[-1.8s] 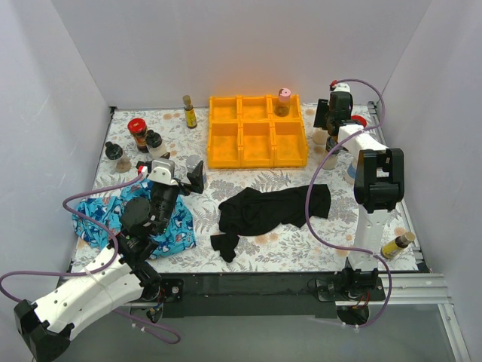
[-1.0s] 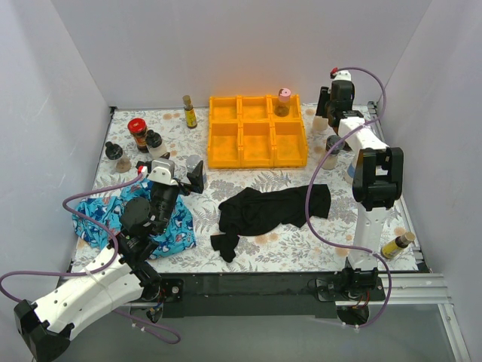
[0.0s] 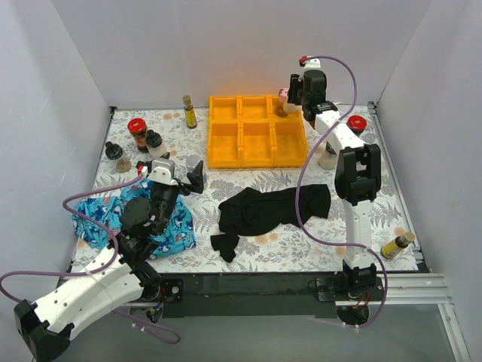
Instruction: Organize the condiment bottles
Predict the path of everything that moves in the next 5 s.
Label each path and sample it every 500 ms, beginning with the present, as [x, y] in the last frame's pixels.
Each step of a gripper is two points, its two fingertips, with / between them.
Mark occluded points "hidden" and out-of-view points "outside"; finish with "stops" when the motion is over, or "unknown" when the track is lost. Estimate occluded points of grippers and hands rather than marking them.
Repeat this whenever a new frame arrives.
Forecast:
small spice bottle with pale yellow cap: [291, 101] [287, 106] [285, 109] hidden [284, 110] stops
silver-lidded jar with blue label: [197, 173] [197, 173] [197, 173] [197, 173] [197, 173] [197, 173] [197, 173] [197, 173] [197, 173] [197, 173] [201, 139]
robot's left gripper: [171, 152]/[203, 160] [171, 152]/[203, 160] [171, 152]/[203, 160] [171, 152]/[203, 160] [176, 158]/[207, 165] [179, 153]/[206, 152] [180, 163]/[204, 161] [182, 166]/[205, 166] [184, 162]/[205, 163] [190, 160]/[204, 161] [189, 128]/[205, 129]
robot's right gripper: [290, 92]/[299, 92] [282, 104]/[291, 104] [280, 104]/[292, 104] [279, 104]/[298, 103] [292, 125]/[317, 125] [299, 181]/[321, 178] [300, 187]/[322, 182] stops

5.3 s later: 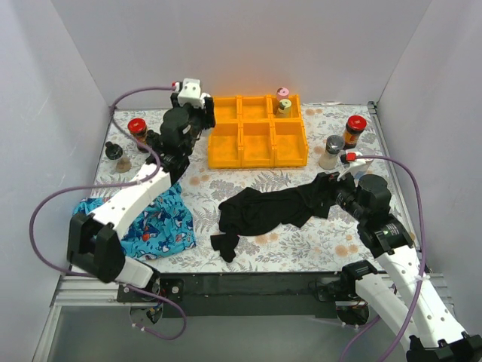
silver-lidded jar with blue label: [205, 113] hidden hidden [224, 95] [225, 97] stops
robot's left gripper: [194, 101]/[211, 103] [218, 88]/[233, 91] [216, 79]/[231, 80] [217, 86]/[230, 88] [216, 89]/[229, 91] [216, 90]/[228, 91] [215, 85]/[233, 86] [211, 80]/[235, 82] [187, 89]/[216, 95] [185, 164]/[209, 171] [185, 158]/[210, 165]
robot's right gripper: [298, 186]/[320, 180] [296, 182]/[317, 176] [297, 181]/[319, 175] [296, 180]/[318, 174] [295, 179]/[317, 174] [295, 178]/[316, 174] [294, 177]/[316, 172] [296, 171]/[318, 167] [316, 157]/[342, 160] [357, 150]/[383, 158] [358, 152]/[380, 158]

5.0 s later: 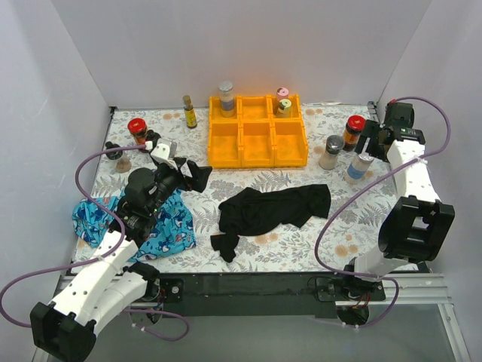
silver-lidded jar with blue label: [359, 167] [359, 166] [358, 167] [354, 165] [318, 163] [249, 164] [215, 167] stops
robot's left gripper: [186, 158]/[211, 166] [182, 157]/[208, 164] [182, 157]/[208, 164] [179, 156]/[205, 162] [166, 155]/[194, 158] [156, 155]/[185, 155] [152, 155]/[181, 154] [151, 156]/[181, 154] [162, 148]/[190, 147] [181, 153]/[207, 154] [197, 158]/[221, 162]
robot's right gripper: [360, 152]/[383, 159] [360, 149]/[376, 154] [356, 150]/[376, 156] [356, 154]/[373, 159] [314, 145]/[334, 144] [222, 156]/[239, 150] [207, 162]/[223, 157] [202, 162]/[223, 156] [229, 160]/[254, 153] [264, 170]/[289, 164] [271, 171]/[296, 164]

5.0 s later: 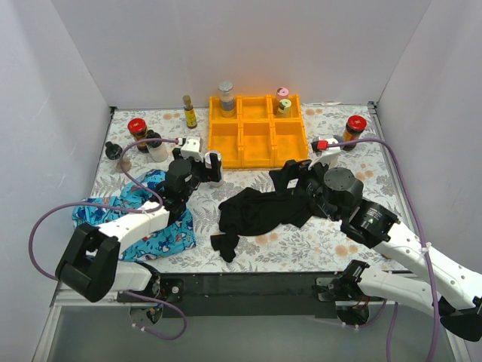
silver-lidded jar with blue label: [214, 168] [214, 168] [217, 155] [222, 122] [227, 103] [225, 98] [226, 101] hidden hidden [227, 108] [227, 108]
robot's left gripper: [197, 158]/[220, 161] [207, 157]/[222, 160] [204, 155]/[219, 158] [215, 102]/[232, 105] [221, 89]/[236, 91] [216, 84]/[230, 87] [220, 98]/[233, 100] [219, 99]/[235, 101] [211, 94]/[234, 97] [189, 88]/[217, 93] [194, 152]/[217, 160]
robot's right gripper: [270, 170]/[296, 164] [272, 172]/[298, 165] [272, 172]/[298, 165] [274, 172]/[299, 165] [274, 171]/[300, 164] [270, 172]/[295, 164] [267, 171]/[293, 163] [268, 170]/[294, 162] [269, 170]/[295, 162] [269, 169]/[295, 165] [296, 145]/[323, 147]

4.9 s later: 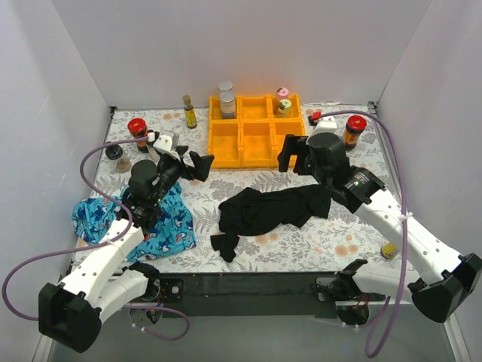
robot's left gripper: [188, 146]/[213, 155] [202, 154]/[223, 162] [201, 151]/[223, 160] [202, 151]/[223, 160] stops
robot's right gripper: [280, 156]/[306, 156] [342, 115]/[368, 123] [348, 119]/[372, 123] [344, 122]/[367, 125] [344, 131]/[364, 135] [345, 128]/[364, 131] [347, 126]/[365, 129] [347, 126]/[364, 128] [347, 126]/[364, 128] [348, 117]/[369, 120] [348, 119]/[368, 122]

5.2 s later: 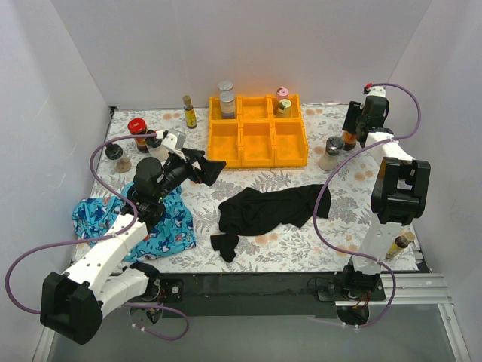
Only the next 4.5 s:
dark sauce jar with red lid: [353, 133] [351, 132] [334, 115] [300, 89] [272, 84] [256, 95] [254, 101] stops
robot's right gripper: [349, 122]/[365, 125] [347, 122]/[364, 123] [333, 104]/[351, 105] [292, 69]/[311, 67] [257, 86]/[272, 82] [250, 88]/[265, 83] [248, 95]/[262, 89] [248, 92]/[262, 87] [250, 91]/[264, 87] [252, 80]/[274, 73]

